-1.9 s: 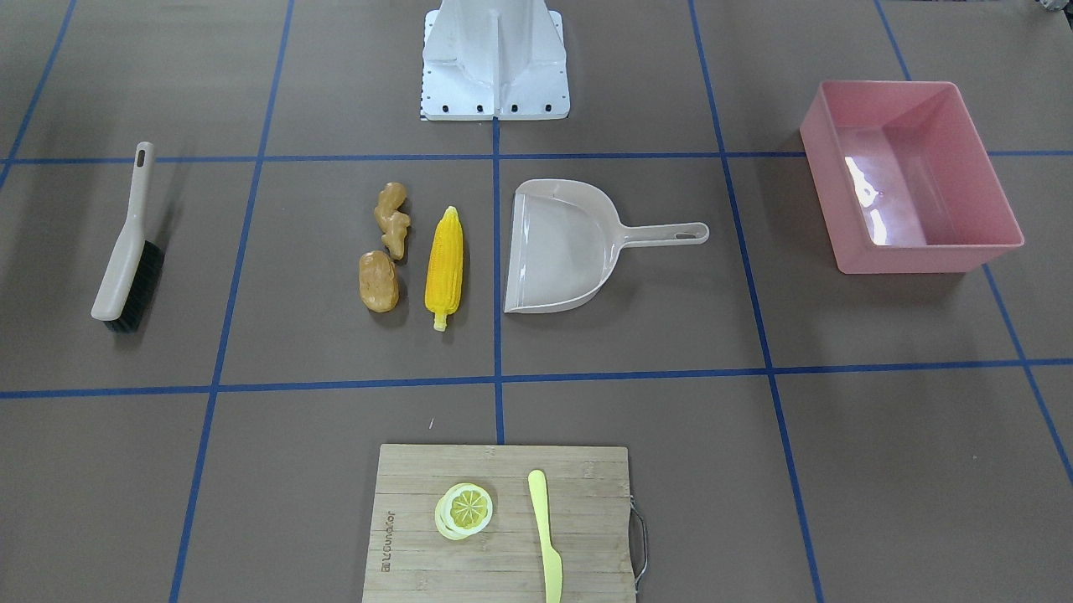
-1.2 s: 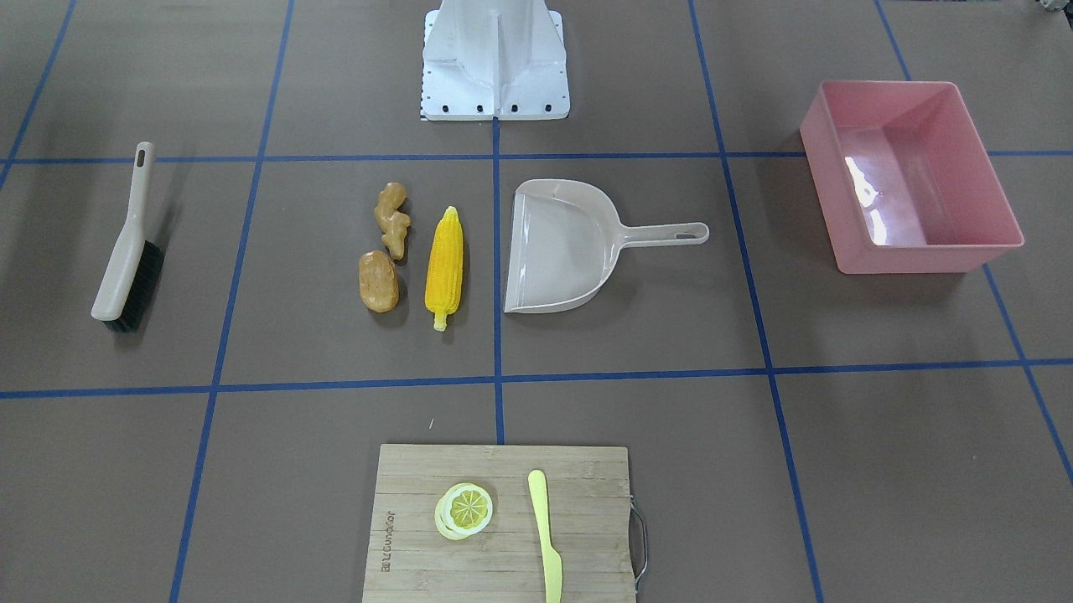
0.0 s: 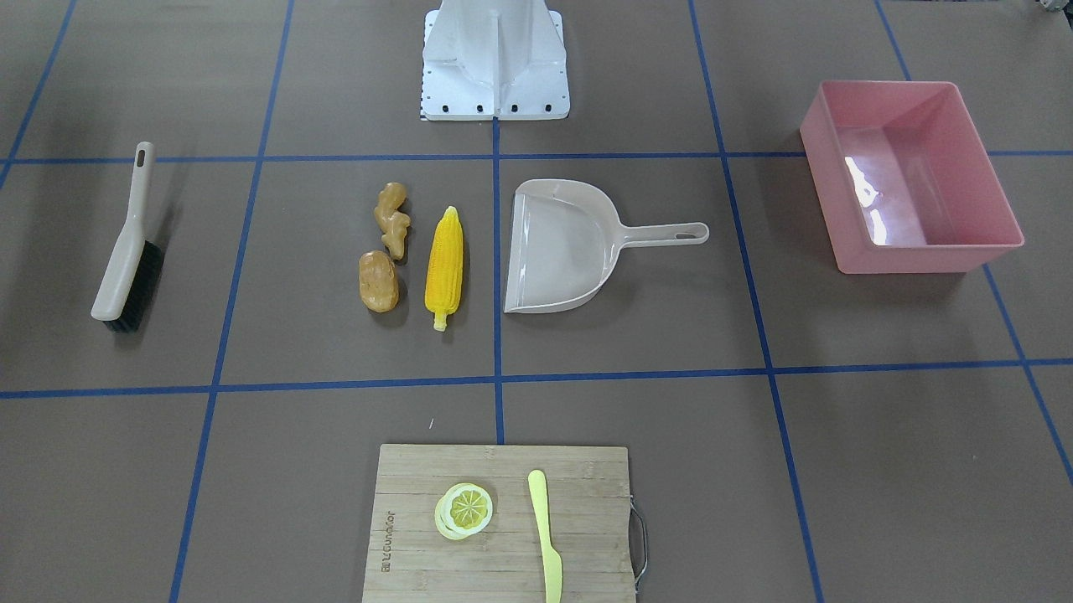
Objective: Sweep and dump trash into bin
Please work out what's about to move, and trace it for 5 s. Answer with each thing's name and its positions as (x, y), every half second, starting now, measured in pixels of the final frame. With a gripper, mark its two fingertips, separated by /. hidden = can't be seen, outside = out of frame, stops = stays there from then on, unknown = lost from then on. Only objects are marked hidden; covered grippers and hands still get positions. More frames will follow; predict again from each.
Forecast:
white brush with black bristles: (129, 258) (129, 258) (129, 258) (129, 258) (129, 258) (129, 258) (123, 258) (111, 261) (95, 270) (79, 278) (125, 272)
robot's left gripper: outside outside outside outside (1068, 190)/(986, 175) (891, 192)/(818, 159) (768, 172)/(715, 130) (723, 234)/(686, 185) (661, 242)/(641, 192) (659, 254)/(647, 205) (663, 269)/(652, 220)
robot's right gripper: outside outside (17, 171)/outside (120, 178)/(60, 175) (162, 174)/(104, 170) (167, 177)/(113, 172) (157, 178)/(135, 175) (159, 177)/(142, 175) (144, 181)/(127, 180) (133, 189)/(116, 188) (145, 188)/(128, 188)

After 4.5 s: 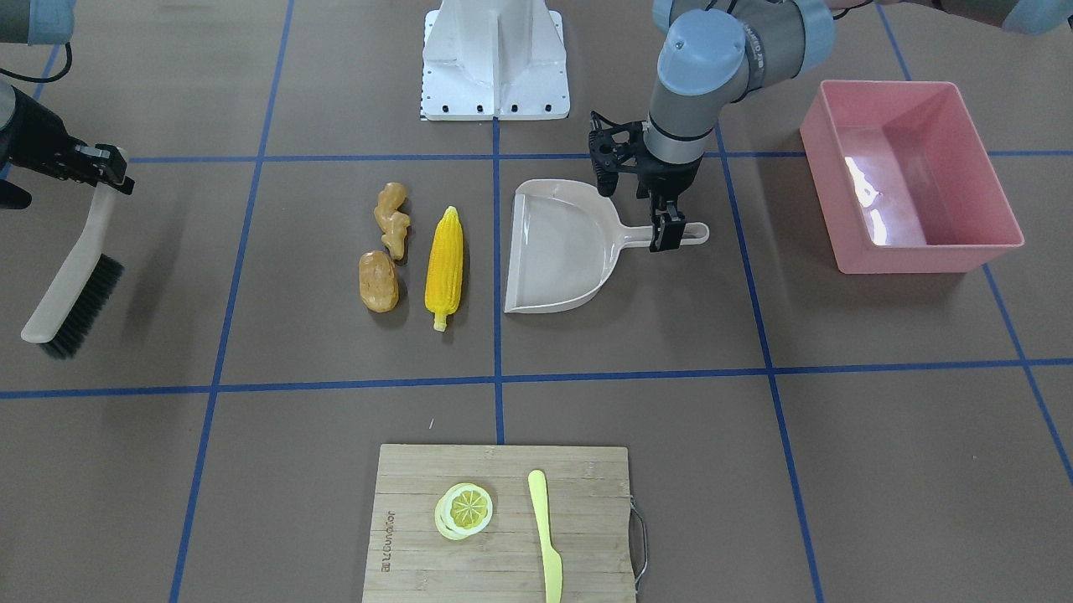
white brush with black bristles: (79, 278) (127, 272) (175, 266) (222, 260) (233, 255) (243, 250) (253, 245) (291, 234) (330, 223) (371, 226) (409, 230)
white dustpan: (572, 245) (572, 245) (572, 245) (572, 245) (562, 251) (553, 258) (543, 265) (539, 259) (536, 254) stops
yellow corn cob: (444, 266) (444, 266) (444, 266) (444, 266) (444, 266) (444, 266) (444, 266) (444, 266) (444, 266) (456, 265) (470, 262)
brown potato: (379, 281) (379, 281) (379, 281) (379, 281) (379, 281) (379, 281) (379, 281) (379, 281) (379, 281) (405, 285) (437, 290)
ginger root: (392, 219) (392, 219) (392, 219) (392, 219) (392, 219) (392, 219) (392, 219) (392, 219) (392, 219) (412, 214) (434, 208)
robot's left gripper: (659, 255)/(648, 206) (663, 269)/(653, 221) (675, 270)/(664, 223) (671, 257)/(665, 230) (674, 238)/(674, 237) (667, 246)/(667, 246) (637, 251)/(637, 250) (629, 247)/(629, 247) stops
robot's right gripper: (133, 188)/(116, 188) (146, 188)/(129, 189) (214, 179)/(198, 184) (237, 156)/(222, 163) (274, 144)/(260, 149) (275, 146)/(262, 152) (276, 153)/(264, 158) (323, 142)/(312, 148) (345, 136)/(334, 142) (371, 145)/(360, 151) (425, 153)/(413, 157)

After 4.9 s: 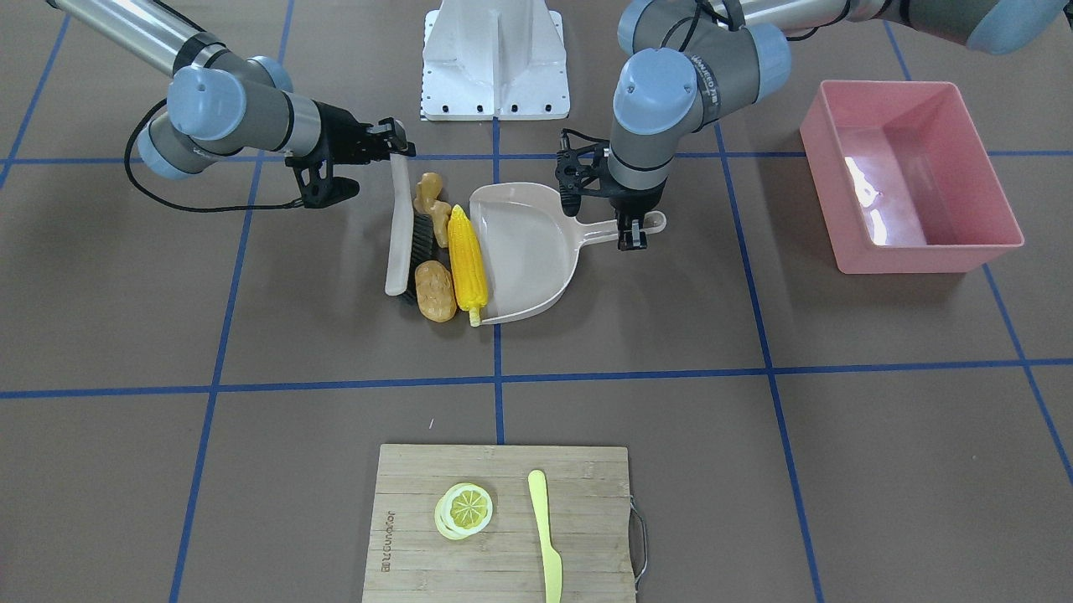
white brush with black bristles: (406, 231) (430, 226) (454, 221) (478, 216) (459, 228) (440, 240) (417, 251) (399, 227) (393, 159) (406, 115) (412, 100)
yellow corn cob: (468, 263) (487, 259) (506, 254) (525, 250) (524, 249) (523, 248) (525, 247) stops
brown potato: (434, 290) (453, 290) (472, 290) (491, 290) (491, 290) (491, 290) (492, 289) (494, 288) (496, 288) (495, 288) (484, 290)
ginger root: (433, 208) (440, 207) (447, 205) stops
robot's right gripper: (417, 152)/(406, 157) (462, 151)/(450, 155) (491, 147)/(478, 151) (498, 142)/(484, 146) (483, 153)/(469, 157) (466, 158)/(452, 161) (440, 162)/(426, 165) (419, 149)/(405, 152) (411, 74)/(397, 76) (418, 22)/(405, 25) (417, 10)/(403, 13)

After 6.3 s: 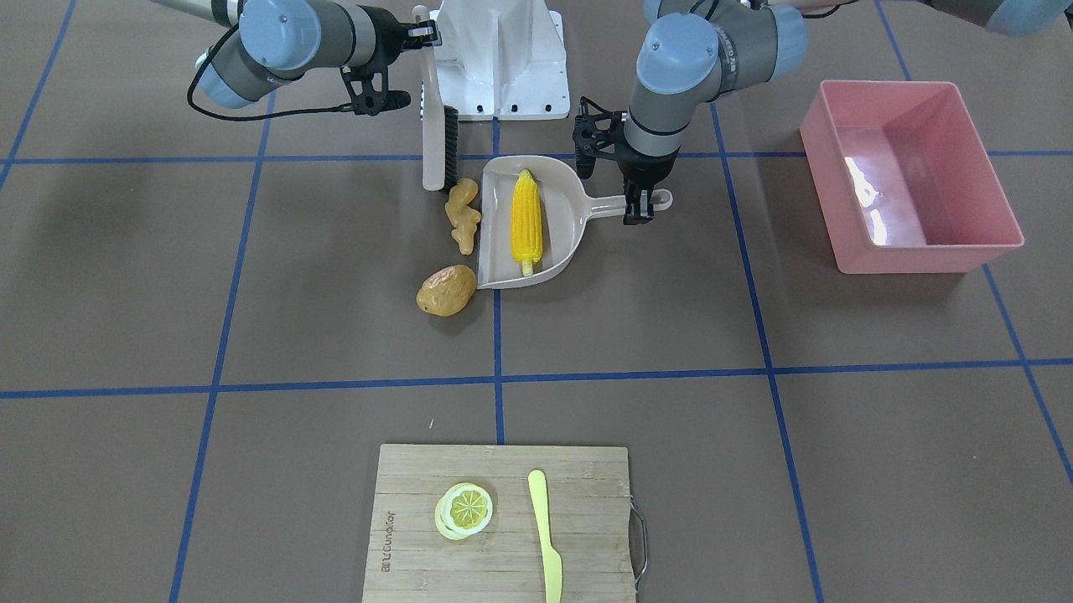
white brush with black bristles: (436, 124) (453, 134) (470, 144) (485, 153) (492, 163) (472, 169) (448, 175) (424, 180) (396, 210) (368, 243) (385, 243)
white dustpan: (542, 219) (540, 215) (539, 210) (538, 206) (538, 206) (547, 211) (556, 216) (566, 221) (569, 235) (572, 251) (566, 262)
yellow corn cob: (526, 219) (526, 215) (526, 211) (526, 208) (525, 208) (533, 212) (542, 217) (551, 222) (556, 237) (561, 252) (556, 263)
ginger root: (463, 214) (475, 224) (487, 233) (494, 243) (484, 258) (487, 264) (492, 268) (497, 273) (507, 285) (518, 298) (515, 308)
robot's left gripper: (632, 219)/(632, 219) (626, 212)/(626, 211) (630, 209)/(630, 208) (630, 208)/(630, 208) (630, 208)/(630, 208) (633, 207)/(633, 207) (640, 207)/(640, 207) (655, 217)/(655, 216) (666, 225)/(665, 225) (665, 232)/(665, 231) (661, 239)/(660, 239)
robot's right gripper: (445, 39)/(431, 42) (455, 49)/(442, 52) (483, 58)/(470, 62) (495, 72)/(482, 75) (506, 80)/(491, 83) (501, 80)/(487, 83) (480, 64)/(465, 66) (451, 80)/(435, 82) (390, 131)/(375, 137) (369, 153)/(353, 159) (379, 155)/(364, 161)

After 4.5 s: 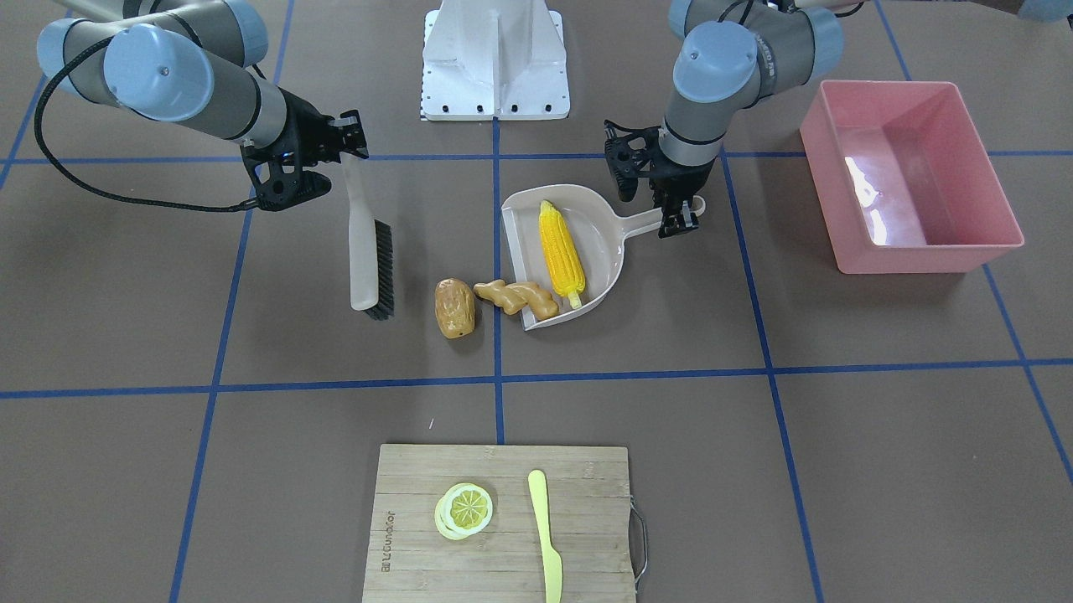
white brush with black bristles: (367, 245) (386, 243) (408, 245) (432, 247) (455, 249) (481, 243) (493, 243) (494, 250) (450, 257) (399, 263) (341, 270)
white dustpan: (572, 251) (566, 262) (563, 265) (561, 268) (559, 271) (560, 272) (561, 274) (560, 275) (544, 274) (525, 274) (519, 273)
yellow corn cob: (562, 253) (556, 264) (554, 267) (553, 270) (552, 273) (567, 264) (572, 260) (566, 260) (553, 257) (540, 255) (537, 252)
brown potato: (454, 308) (454, 308) (466, 307) (480, 305) (493, 303) (520, 292) (534, 286) (536, 286) (524, 285) (509, 284) (506, 283)
ginger root: (518, 298) (515, 309) (519, 308) (524, 306) (529, 303) (554, 298) (567, 298) (568, 304) (558, 304) (546, 304) (547, 303)
robot's left gripper: (665, 232)/(665, 232) (660, 239)/(660, 239) (654, 247)/(654, 247) (654, 248)/(654, 248) (653, 248)/(653, 248) (655, 248)/(655, 248) (655, 247)/(655, 247) (646, 249)/(646, 249) (634, 250)/(633, 250) (624, 249)/(623, 249) (607, 247)/(607, 246)
robot's right gripper: (369, 154)/(353, 160) (379, 155)/(364, 161) (397, 162)/(382, 168) (422, 177)/(407, 183) (445, 169)/(430, 176) (469, 159)/(455, 166) (491, 163)/(477, 170) (485, 169)/(470, 176) (463, 177)/(448, 183) (441, 170)/(424, 175) (361, 173)/(343, 175)

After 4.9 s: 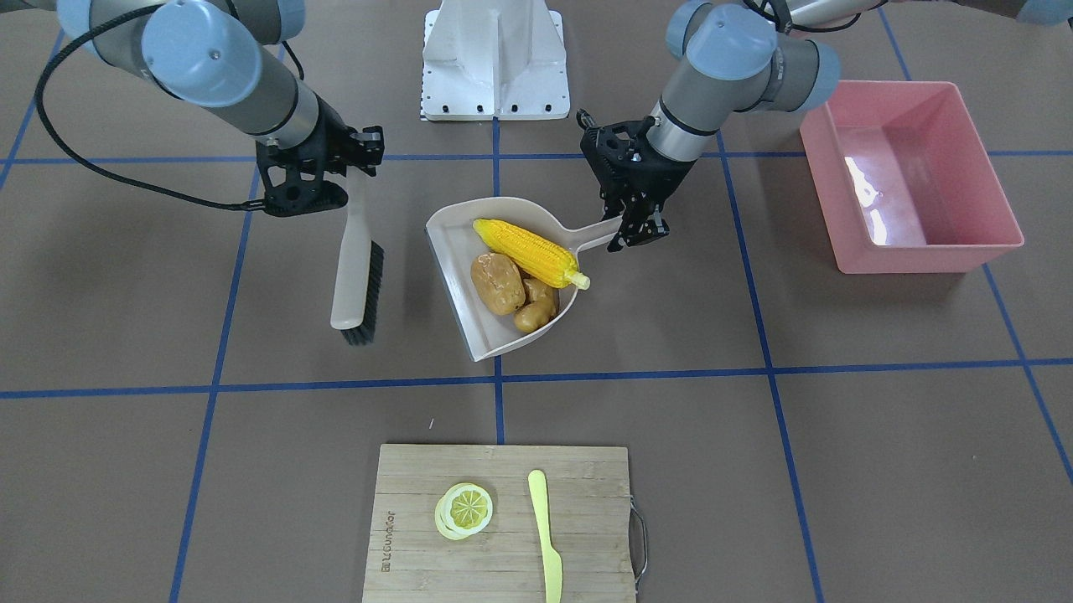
white brush with black bristles: (355, 268) (254, 283) (152, 298) (50, 313) (27, 316) (7, 319) (12, 329) (18, 337) (25, 330) stops
white dustpan: (510, 273) (574, 272) (639, 271) (703, 270) (817, 232) (926, 194) (980, 172) (1026, 150) (1026, 137) (1027, 126) (1029, 122)
yellow corn cob: (528, 253) (590, 248) (653, 244) (715, 240) (818, 200) (918, 161) (974, 141) (1021, 122) (1023, 108) (1025, 96) (1029, 92)
brown potato: (496, 283) (566, 283) (635, 282) (705, 281) (822, 244) (935, 208) (991, 187) (1039, 167) (1036, 152) (1035, 140) (1038, 136)
ginger root: (536, 303) (608, 303) (679, 302) (750, 302) (865, 260) (972, 221) hidden hidden hidden (1070, 147) hidden
robot's left gripper: (610, 247)/(609, 246) (603, 241)/(602, 241) (666, 242)/(665, 242) (783, 219)/(782, 219) (885, 168)/(885, 167) (940, 123)/(939, 123) (986, 88)/(985, 87) (1000, 62)/(1000, 61) (1003, 35)/(1002, 35) (1000, 47)/(1000, 47) (1003, 37)/(1002, 37)
robot's right gripper: (375, 172)/(357, 175) (252, 186)/(233, 187) (137, 197)/(117, 199) (74, 216)/(53, 218) (31, 221)/(11, 222) (28, 227)/(9, 228) (38, 241)/(19, 242) (47, 246)/(28, 247) (52, 244)/(34, 246) (59, 243)/(31, 246) (61, 244)/(0, 251)

